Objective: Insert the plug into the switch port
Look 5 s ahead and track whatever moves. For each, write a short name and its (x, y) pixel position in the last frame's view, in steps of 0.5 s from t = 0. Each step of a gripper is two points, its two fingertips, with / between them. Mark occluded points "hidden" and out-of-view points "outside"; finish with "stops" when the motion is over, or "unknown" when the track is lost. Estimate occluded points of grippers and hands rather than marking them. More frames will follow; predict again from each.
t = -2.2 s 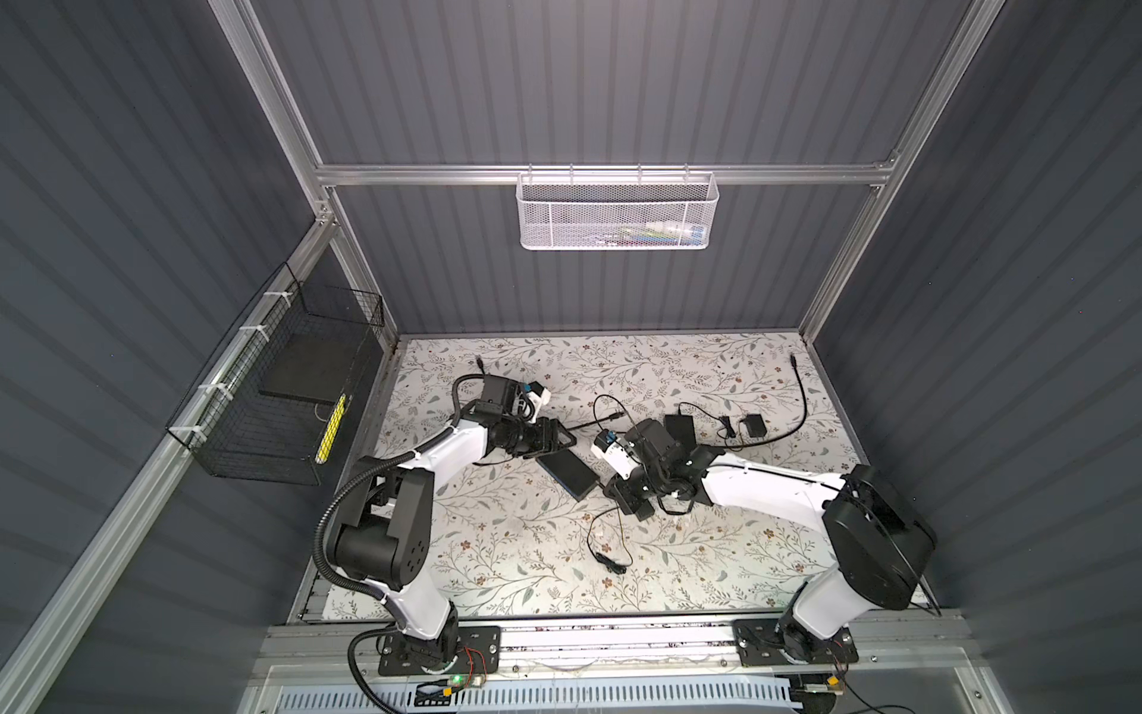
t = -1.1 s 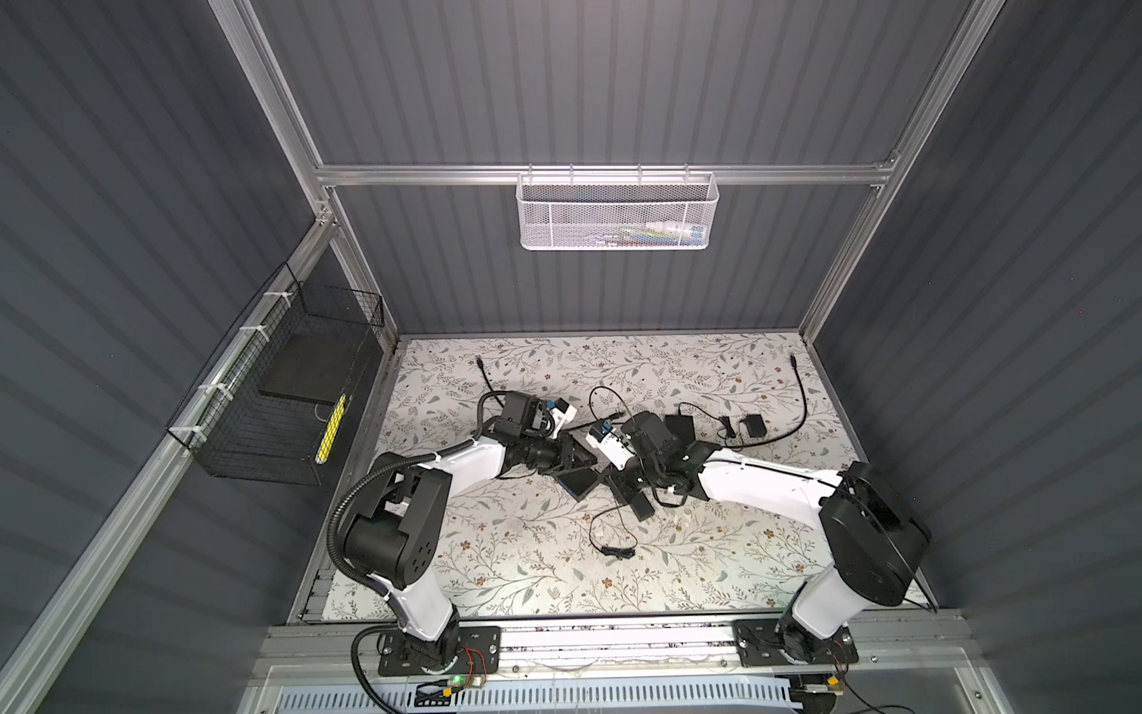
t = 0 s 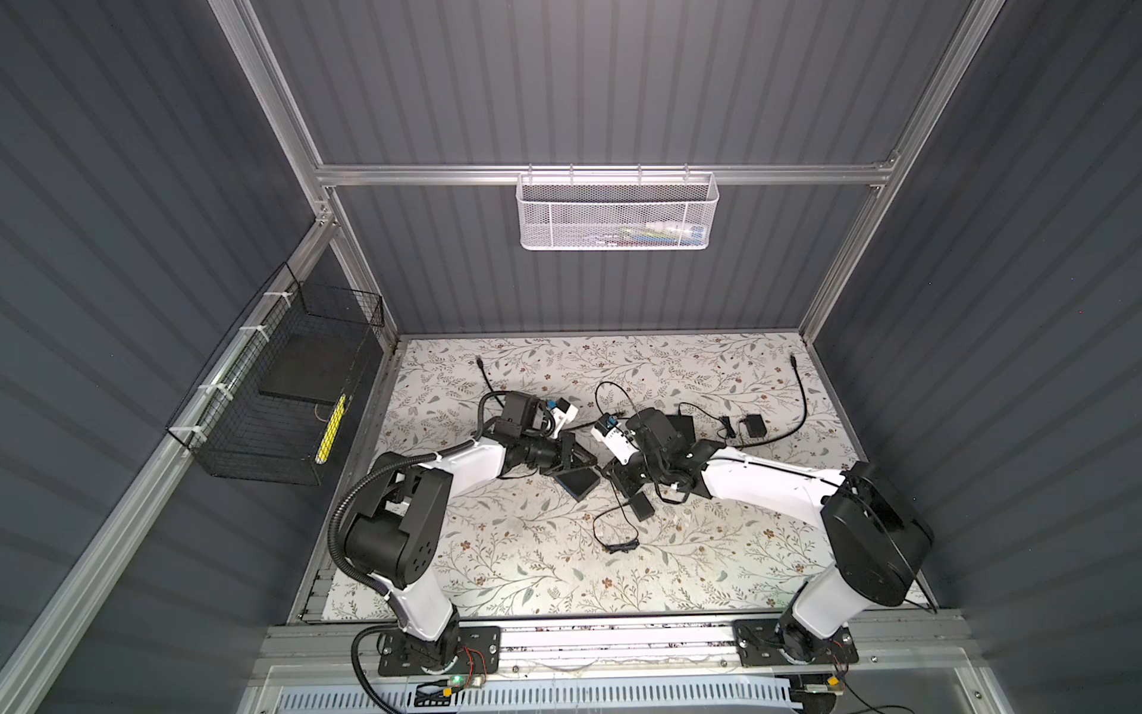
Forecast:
robot's left gripper: (596, 462)/(596, 461) (596, 462)/(596, 461) (596, 461)/(597, 461) (560, 443)/(572, 437) (535, 433)/(550, 427) (533, 446)/(549, 440) (536, 440)/(552, 434) (545, 445)/(562, 440) stops
robot's right gripper: (602, 474)/(606, 470) (599, 476)/(603, 472) (598, 475)/(599, 473) (601, 480)/(602, 479) (602, 502)/(604, 501) stops

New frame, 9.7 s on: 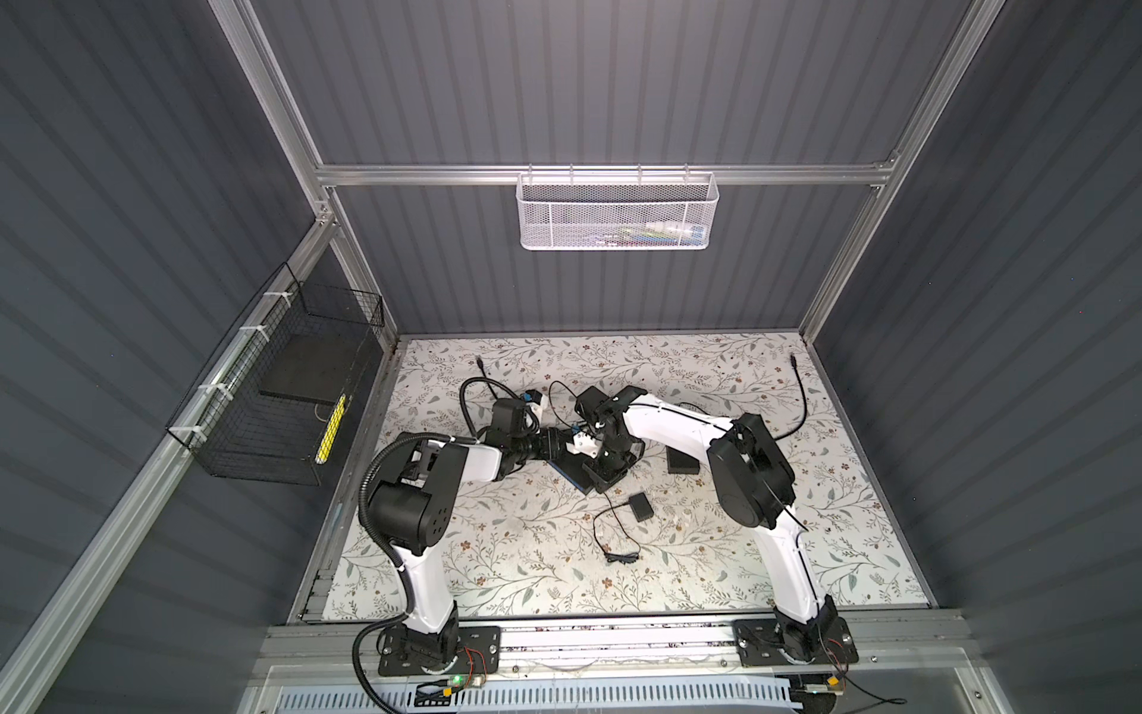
black power adapter with thin cord: (641, 507) (641, 507) (639, 507) (639, 507) (641, 506) (642, 481) (645, 456) (648, 448) stops
robot's left gripper: (557, 443)/(572, 443) (553, 449)/(568, 447) (548, 462)/(563, 459) (525, 461)/(542, 456) (500, 430)/(517, 423) (497, 432)/(514, 425) (494, 434)/(512, 426) (494, 436)/(512, 427) (477, 419)/(499, 411) (447, 418)/(470, 403) (451, 426)/(470, 411)
robot's right gripper: (596, 491)/(597, 490) (600, 491)/(602, 490) (620, 483)/(628, 477) (626, 506)/(652, 491) (634, 513)/(652, 503) (639, 498)/(651, 490) (645, 452)/(656, 443) (642, 452)/(659, 436) (640, 391)/(679, 368) (593, 389)/(607, 376) (581, 429)/(586, 421)

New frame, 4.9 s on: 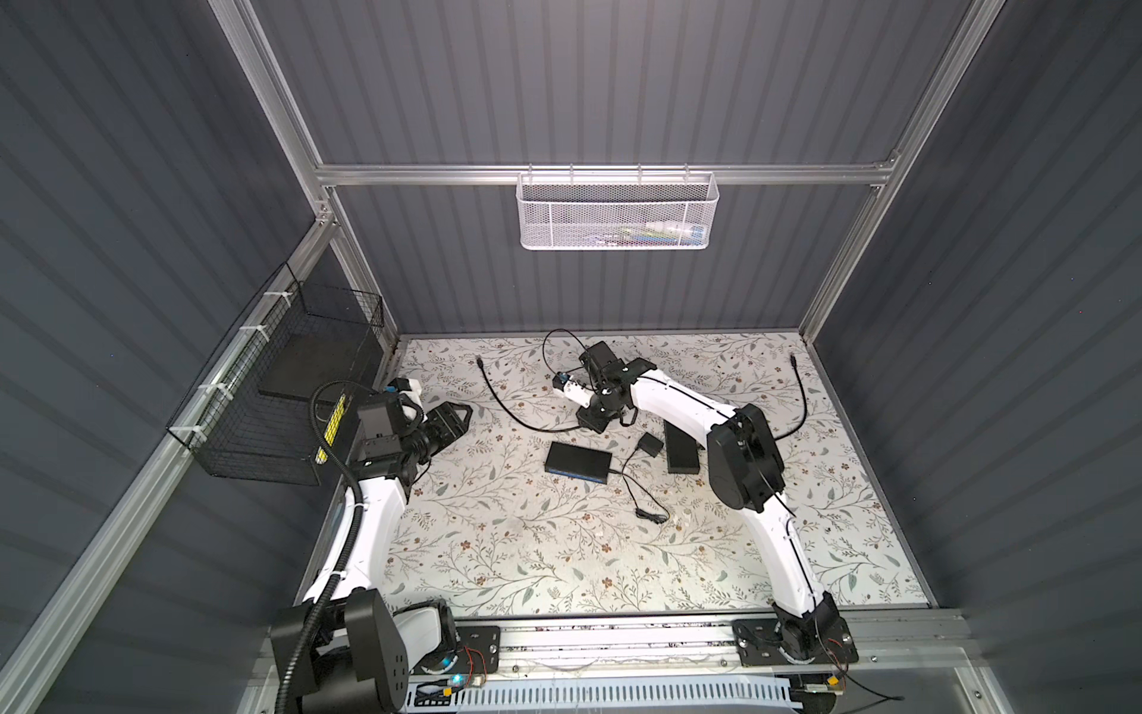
black ethernet cable: (537, 419) (537, 419) (537, 419) (537, 419) (537, 419) (548, 410) (556, 404) (559, 405) (559, 405) (562, 403) (585, 430)
robot's left gripper: (449, 424)/(468, 410) (454, 430)/(473, 415) (458, 432)/(475, 418) (458, 432)/(476, 418) (460, 436)/(478, 422) stops
robot's right gripper: (579, 426)/(584, 418) (585, 432)/(588, 426) (589, 429)/(589, 429) (593, 424)/(595, 416) (594, 424)/(596, 415) (593, 423)/(593, 422) (605, 424)/(606, 418) (614, 433)/(618, 419) (613, 435)/(615, 427) (617, 433)/(617, 429) (646, 463)/(648, 459)

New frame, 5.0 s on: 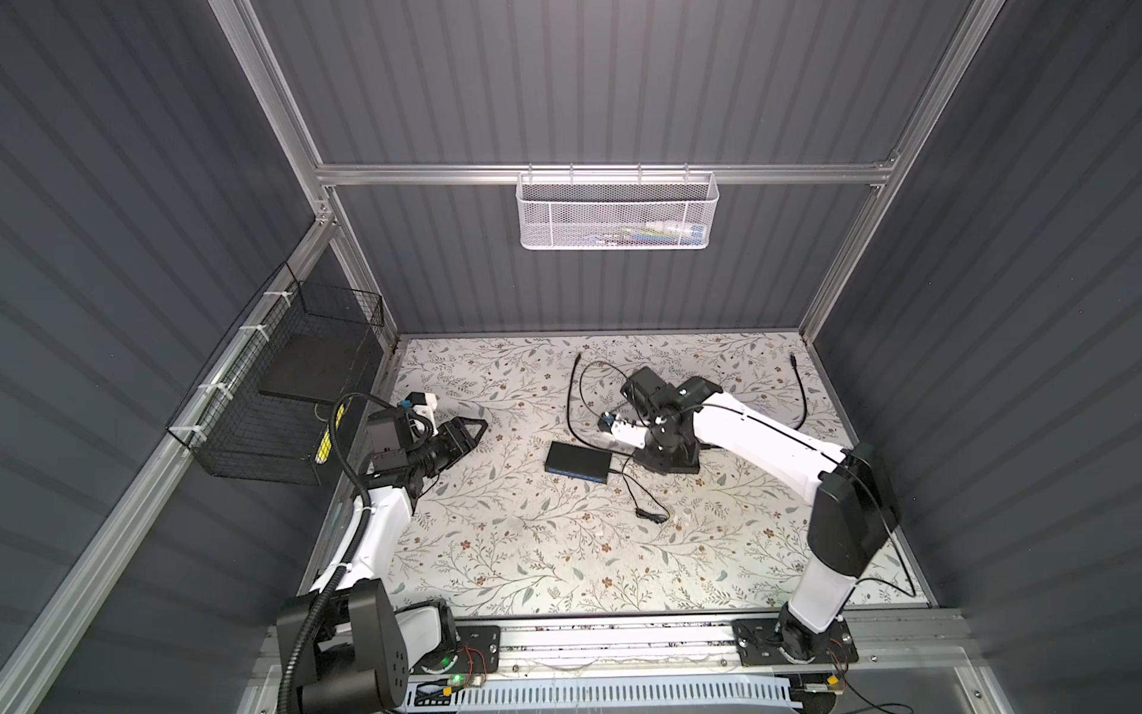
black ethernet cable: (585, 430) (615, 458) (644, 486) (646, 486) (662, 470) (662, 492) (654, 505) (647, 504) (644, 502) stops
robot's left gripper: (468, 437)/(484, 424) (469, 433)/(484, 420) (469, 433)/(484, 419) (469, 435)/(484, 421) (469, 434)/(484, 421) (501, 433)/(516, 420) (539, 426)/(551, 413) (547, 427)/(557, 414) stops
robot's right gripper: (646, 463)/(648, 459) (690, 499)/(699, 486) (623, 422)/(637, 417) (613, 437)/(623, 436) (621, 436)/(623, 436) (631, 469)/(632, 468) (619, 498)/(620, 497) (614, 501)/(615, 500) (611, 493)/(612, 492) stops

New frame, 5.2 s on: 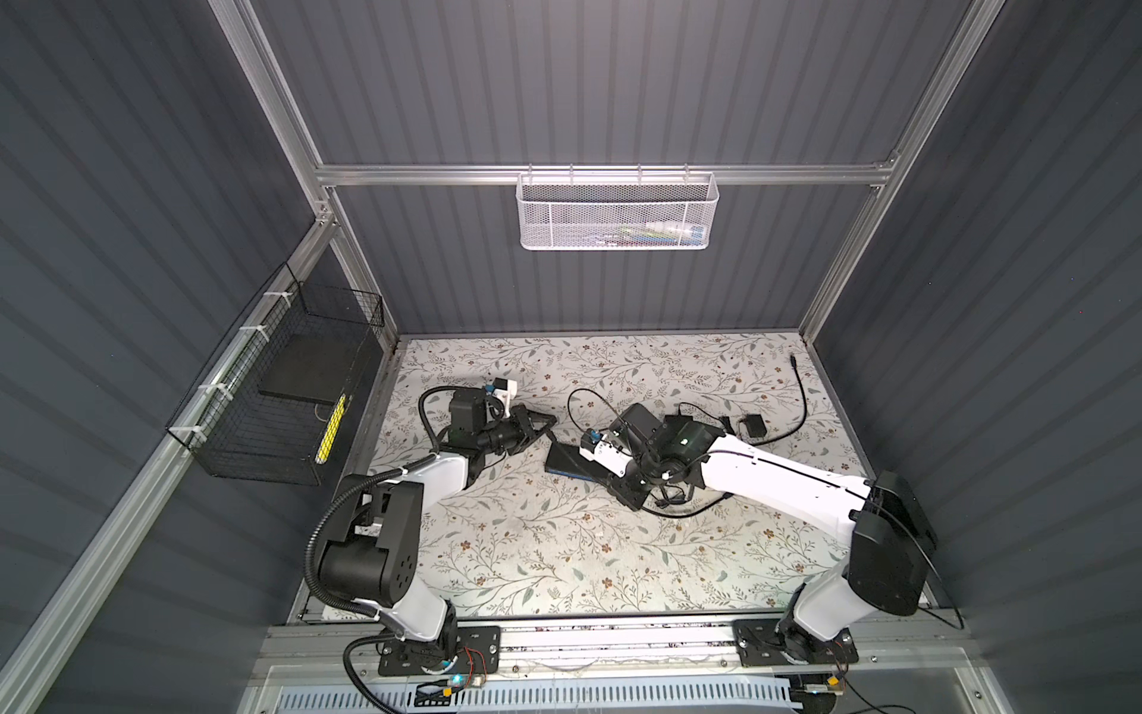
black ethernet cable: (639, 500) (629, 507) (627, 511) (626, 512) (626, 512) (630, 509) (630, 507) (630, 507) (640, 509) (657, 512) (689, 514)
robot's left gripper: (553, 420)/(555, 419) (552, 425)/(553, 424) (556, 431)/(557, 429) (557, 435)/(558, 433) (557, 436)/(559, 434) (557, 435)/(559, 433) (558, 436)/(559, 433) (558, 435)/(559, 432) (558, 435)/(559, 432) (533, 410)/(541, 399) (557, 414)/(570, 407)
robot's right gripper: (610, 492)/(613, 489) (586, 465)/(594, 454) (550, 462)/(560, 450) (550, 450)/(553, 446) (549, 456)/(555, 448) (551, 458)/(555, 454) (551, 453)/(556, 447) (550, 453)/(556, 447) (552, 452)/(555, 448) (570, 462)/(573, 459) (603, 469)/(606, 466)

